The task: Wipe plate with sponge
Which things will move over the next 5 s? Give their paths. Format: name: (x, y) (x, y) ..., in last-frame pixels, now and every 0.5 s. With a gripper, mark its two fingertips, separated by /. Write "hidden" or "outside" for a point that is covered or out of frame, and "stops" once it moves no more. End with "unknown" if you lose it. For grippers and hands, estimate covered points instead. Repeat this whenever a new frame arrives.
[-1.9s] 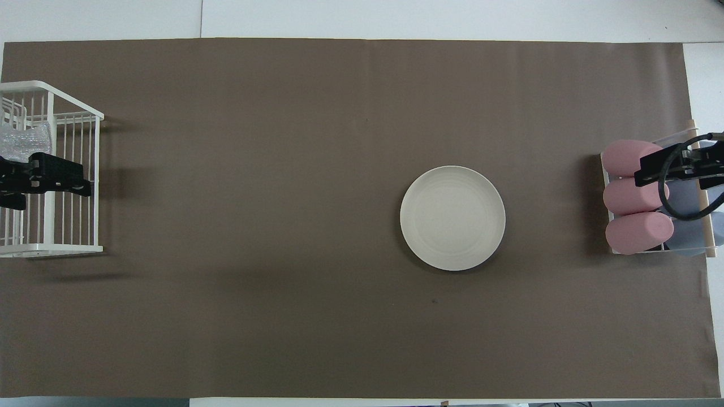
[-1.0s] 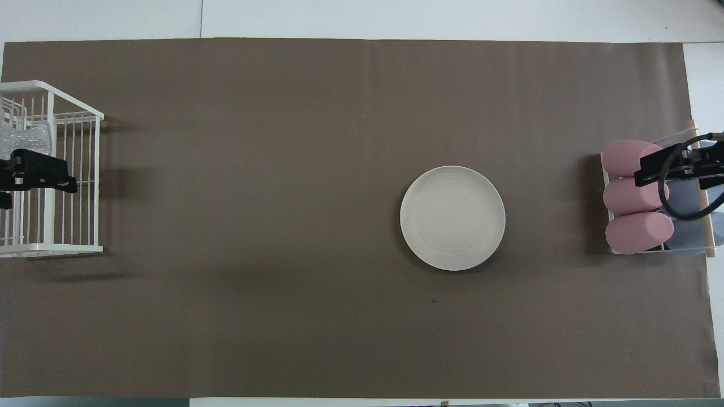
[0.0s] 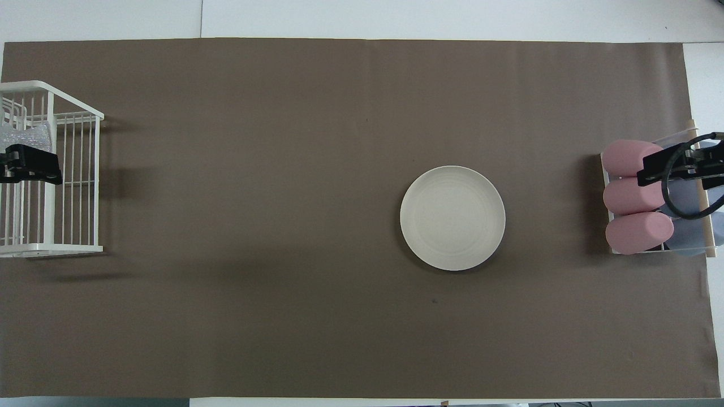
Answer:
silver mesh sponge: (20, 142) hidden hidden hidden hidden hidden hidden hidden (105, 165) (137, 175) (179, 209)
robot's left gripper: (52, 178)/outside (57, 158)/outside (71, 136)/(8, 124) (60, 137)/outside (56, 140)/(8, 135) (35, 138)/(30, 138) (35, 136)/(31, 135) (22, 129)/(17, 129) (94, 144)/(90, 145) (129, 152)/(127, 155) (161, 186)/(160, 189)
robot's right gripper: (703, 181)/(642, 179) (708, 187)/(648, 165) (640, 209)/(611, 153) (615, 215)/(606, 156) (606, 215)/(597, 155) (561, 225)/(546, 165) (503, 232)/(495, 170) (441, 237)/(448, 180) (390, 232)/(404, 177) (370, 240)/(384, 185) (350, 239)/(362, 184)

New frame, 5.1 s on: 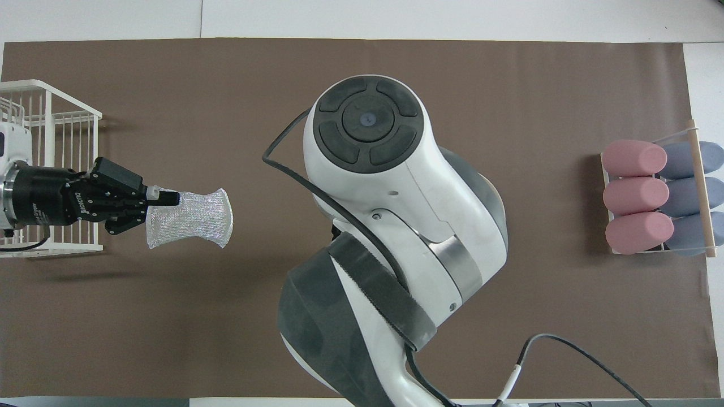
silver mesh sponge: (189, 218) (226, 242) (248, 256) (251, 257) (256, 259) (257, 259) hidden hidden hidden hidden (423, 198)
robot's left gripper: (176, 199)/(176, 201) (210, 226)/(212, 229) (235, 238)/(236, 240) (239, 237)/(240, 239) (244, 239)/(245, 241) (248, 241)/(249, 243) (249, 241)/(250, 243) (249, 241)/(250, 243) (251, 241)/(253, 245) (236, 230)/(251, 256) (233, 228)/(250, 257)
robot's right gripper: (344, 242)/(355, 186) (314, 261)/(322, 203) (298, 271)/(303, 213) (295, 271)/(300, 214) (294, 271)/(299, 214) (287, 280)/(291, 223) (277, 287)/(280, 228) (277, 273)/(279, 241) (282, 256)/(282, 249) (329, 218)/(329, 211) (421, 193)/(422, 187)

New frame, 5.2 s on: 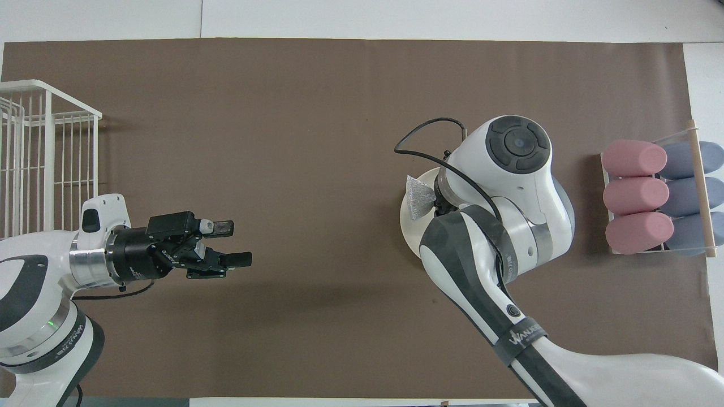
silver mesh sponge: (423, 198) (467, 210) (481, 205) (465, 209) (440, 206) (416, 205) (413, 207) (431, 207) (457, 205) (434, 214) (407, 223)
robot's left gripper: (231, 227)/(248, 256) (228, 214)/(229, 242) (201, 201)/(176, 227) (158, 213)/(108, 229) (124, 227)/(60, 238) (116, 226)/(52, 238) (98, 224)/(33, 239) (85, 228)/(19, 245) (79, 227)/(14, 248) (86, 224)/(24, 254) (82, 211)/(21, 241)
robot's right gripper: (436, 204)/(436, 199) (480, 215)/(481, 209) (490, 209)/(490, 204) (475, 212)/(475, 207) (449, 208)/(449, 203) (426, 206)/(427, 201) (423, 209)/(424, 204) (441, 208)/(441, 203) (474, 205)/(474, 200) (444, 213)/(444, 208) (416, 224)/(416, 219)

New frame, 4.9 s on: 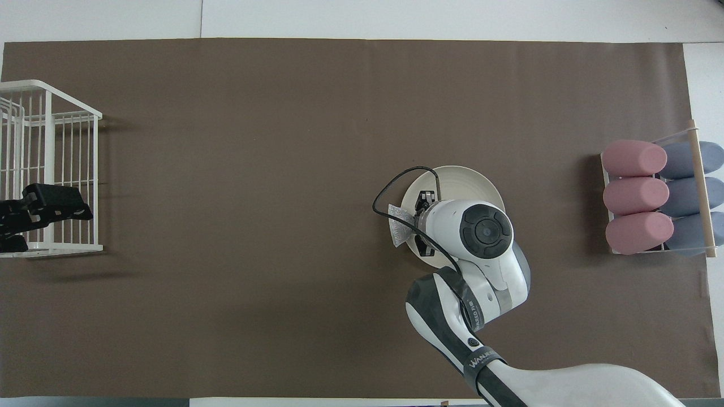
silver mesh sponge: (404, 225) (428, 214) (459, 201) (418, 219) (404, 223) (392, 205) (354, 211) (322, 222) stops
robot's left gripper: (83, 212)/(22, 243) (70, 208)/(12, 241) (74, 211)/(17, 244) (79, 207)/(22, 239) (78, 206)/(21, 239) (78, 210)/(21, 243) (117, 207)/(75, 239) (175, 199)/(155, 222) (249, 203)/(239, 216) (313, 215)/(304, 226) (315, 217)/(309, 227)
robot's right gripper: (416, 224)/(415, 219) (440, 211)/(440, 206) (470, 202)/(470, 197) (434, 216)/(434, 211) (416, 226)/(416, 220) (410, 206)/(410, 200) (354, 229)/(355, 223) stops

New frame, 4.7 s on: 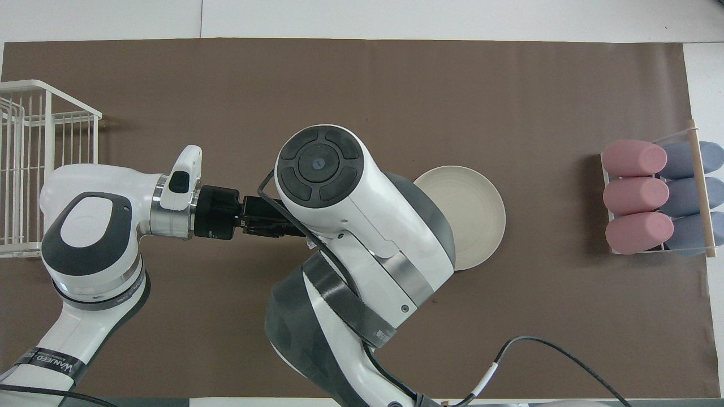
silver mesh sponge: (321, 220) (321, 220) hidden hidden (338, 215) (301, 201) (238, 194) (159, 194) (92, 202) hidden hidden
robot's left gripper: (315, 218)/(307, 228) (320, 220)/(314, 227) (324, 223)/(321, 226) (324, 224)/(324, 224) (324, 221)/(323, 222) (286, 207)/(285, 208) (233, 186)/(231, 187) (147, 197)/(144, 198) (44, 196)/(39, 196) (3, 173)/outside (8, 174)/(4, 174)
robot's right gripper: (350, 229)/(351, 222) (350, 228)/(351, 222) (350, 227)/(352, 220) (351, 226)/(352, 219) (368, 222)/(377, 185) (457, 193)/(464, 144) (592, 164)/(574, 113) (641, 159)/(592, 124) (680, 185)/(617, 161) (675, 188)/(612, 165) (714, 207)/(644, 197)

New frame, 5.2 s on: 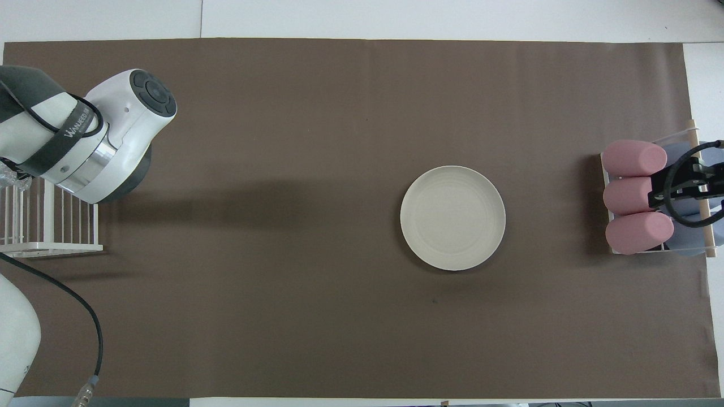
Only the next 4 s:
silver mesh sponge: (14, 172) hidden hidden hidden (20, 164) (20, 163) (20, 160) (19, 154) (19, 154)
robot's left gripper: (22, 175)/(18, 175) (30, 168)/(26, 168) (50, 165)/(15, 163) (73, 161)/(14, 161) (73, 141)/(11, 156) (55, 153)/outside (93, 178)/(32, 195) (85, 192)/(24, 204) (75, 196)/(12, 204)
robot's right gripper: (723, 207)/(653, 200) (711, 185)/(643, 181) outside/(662, 188) outside/(669, 187) outside/(665, 187) outside/(664, 187) stops

